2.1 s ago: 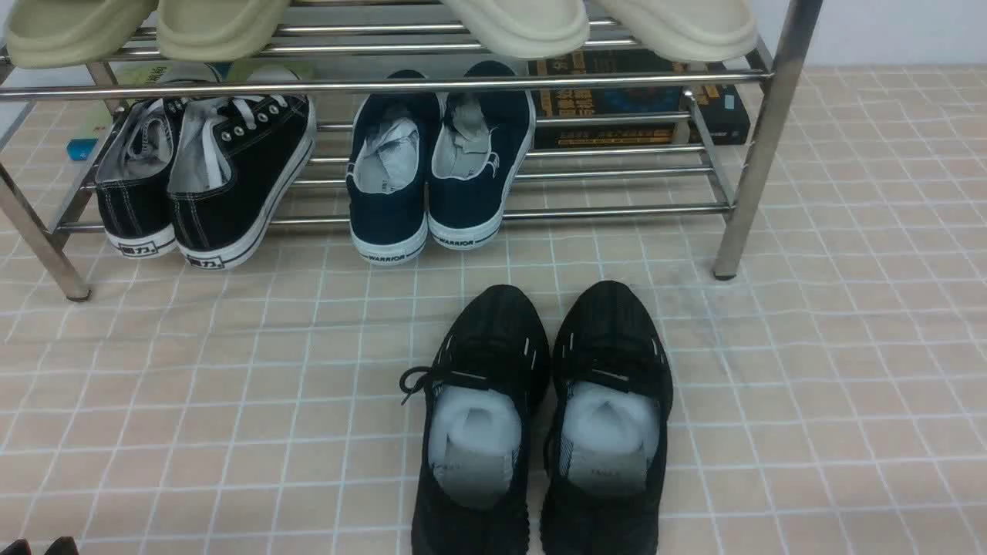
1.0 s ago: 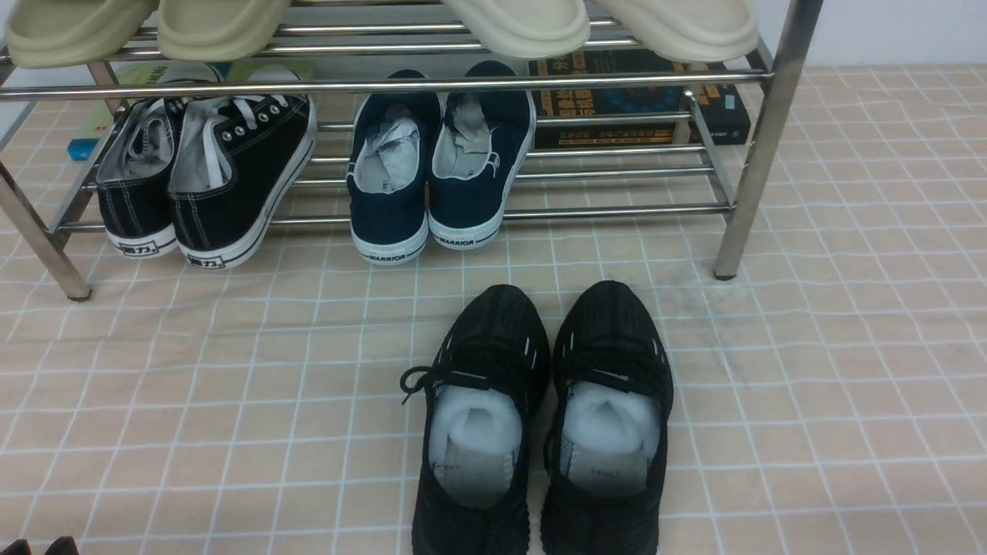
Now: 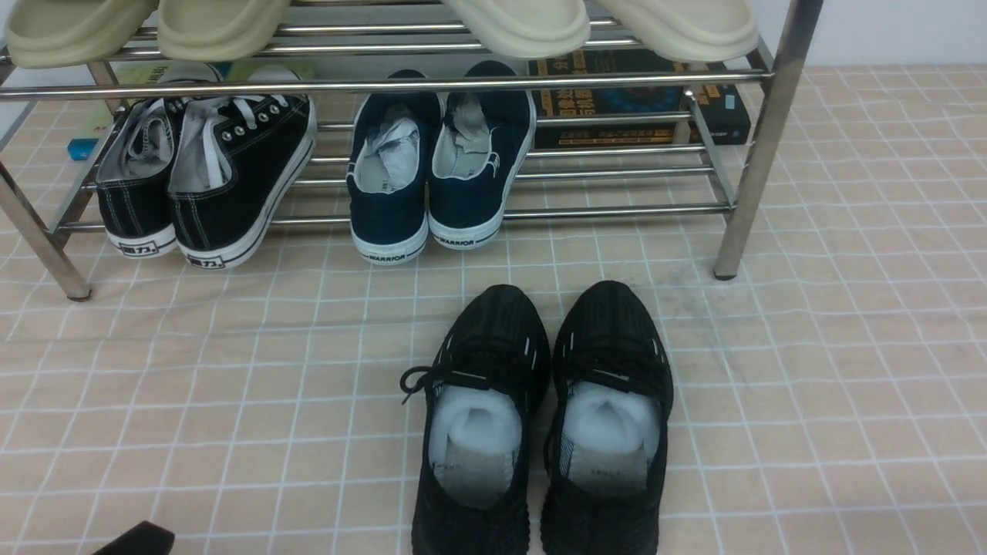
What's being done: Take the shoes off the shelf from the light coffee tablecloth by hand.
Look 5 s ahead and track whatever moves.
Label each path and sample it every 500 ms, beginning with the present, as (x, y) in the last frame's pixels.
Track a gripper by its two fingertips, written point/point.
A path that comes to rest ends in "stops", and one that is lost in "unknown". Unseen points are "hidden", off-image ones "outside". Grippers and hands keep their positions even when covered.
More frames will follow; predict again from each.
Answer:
black canvas sneaker with white laces: (151, 166) (151, 166) (151, 166) (151, 166) (151, 166) (151, 166) (151, 166) (128, 173) (83, 185) (49, 247) (77, 435)
robot's left gripper: outside/(162, 547) (28, 441)/(33, 431) (94, 437)/(95, 437) outside (55, 205)/(84, 186) (71, 197)/(117, 162) (86, 213)/(129, 178) (110, 206)/(112, 204) outside/(2, 179) outside outside

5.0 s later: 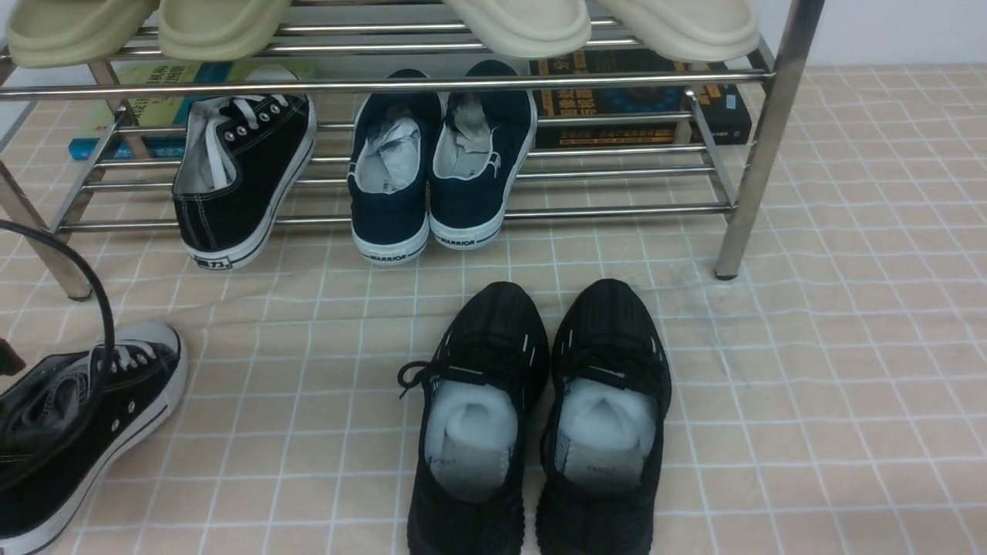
black canvas sneaker with white laces: (77, 435) (87, 438) (89, 401) (89, 352) (101, 389) (146, 449) stops
robot's left gripper: outside outside outside outside (6, 375)/(9, 372) (22, 494)/(34, 486) outside (91, 203)/(152, 170) (139, 197)/(195, 170) (168, 222)/(217, 195) (193, 226)/(196, 225)

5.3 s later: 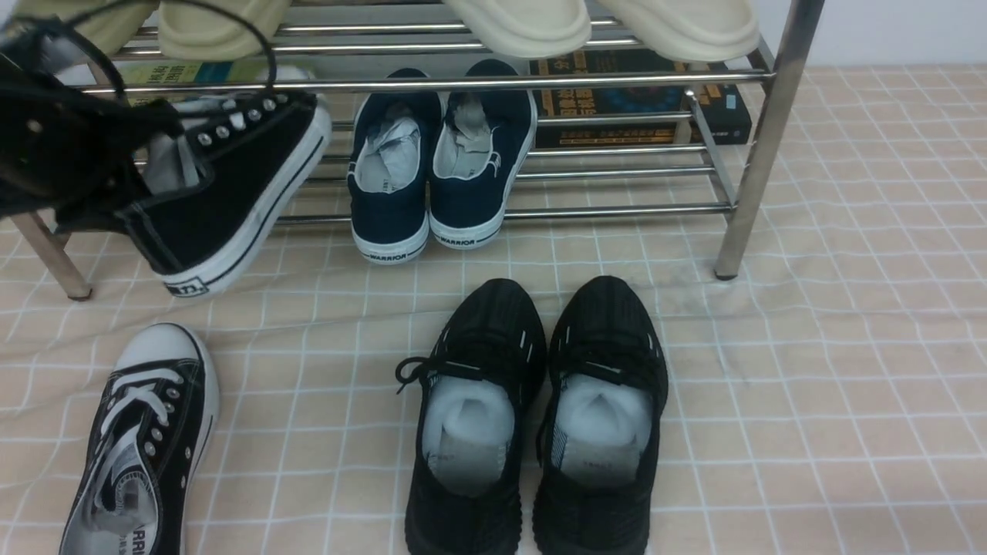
black canvas sneaker with white laces: (228, 180) (208, 283) (209, 357) (241, 388) (273, 418) (280, 436) (274, 440) stops
robot's left gripper: (163, 225)/(165, 224) (97, 339)/(101, 337) (171, 424)/(174, 422) (203, 439)/(206, 437) (217, 483)/(221, 481) (215, 495)/(218, 493) (196, 502)/(206, 498) (166, 485)/(223, 477) (40, 417)/(41, 417) (97, 426)/(98, 426) (126, 458)/(130, 459)

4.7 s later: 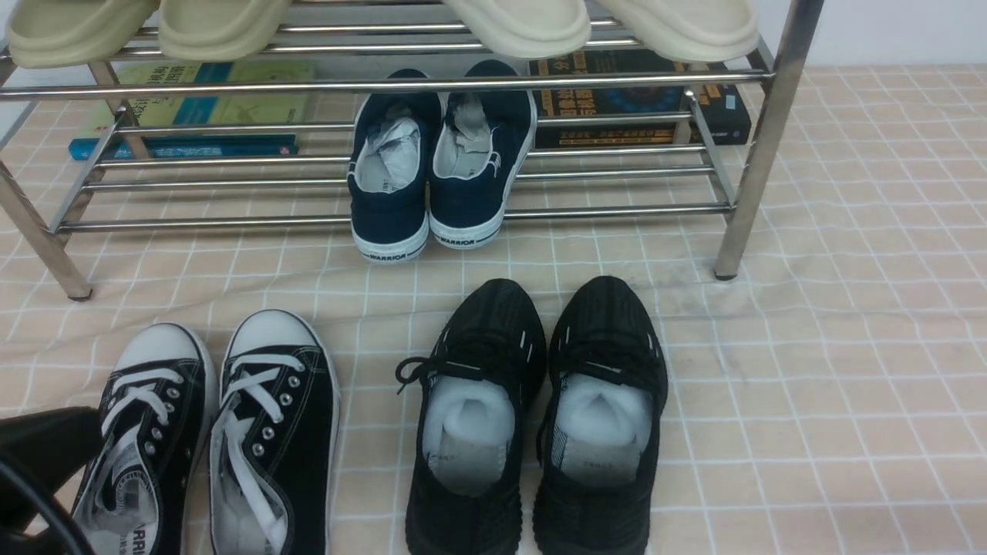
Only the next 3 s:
robot's left gripper: (87, 436)/(90, 436) (150, 487)/(155, 489) (81, 519)/(88, 520) outside/(35, 553) outside stops

